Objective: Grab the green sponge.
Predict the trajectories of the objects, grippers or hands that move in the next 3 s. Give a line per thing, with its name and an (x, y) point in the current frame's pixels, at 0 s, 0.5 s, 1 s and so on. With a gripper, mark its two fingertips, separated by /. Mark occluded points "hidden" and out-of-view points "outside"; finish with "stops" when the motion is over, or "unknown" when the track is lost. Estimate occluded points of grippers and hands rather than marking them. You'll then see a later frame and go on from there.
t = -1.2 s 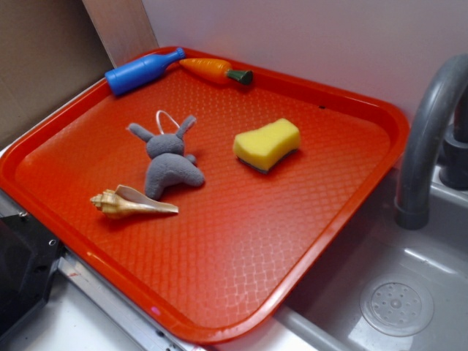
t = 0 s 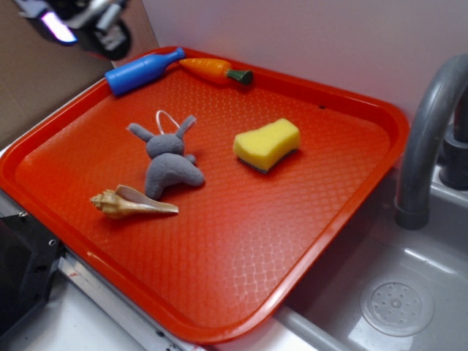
yellow and green sponge: (267, 146) (267, 146) (267, 146) (265, 146) (262, 147) (260, 148) (185, 71)
robot's right gripper: (86, 34)/(124, 41) (183, 64)/(225, 80) (232, 89)/(275, 109) (251, 128)/(291, 156) (258, 141)/(296, 171) (263, 149)/(285, 167) (185, 66)/(203, 76)

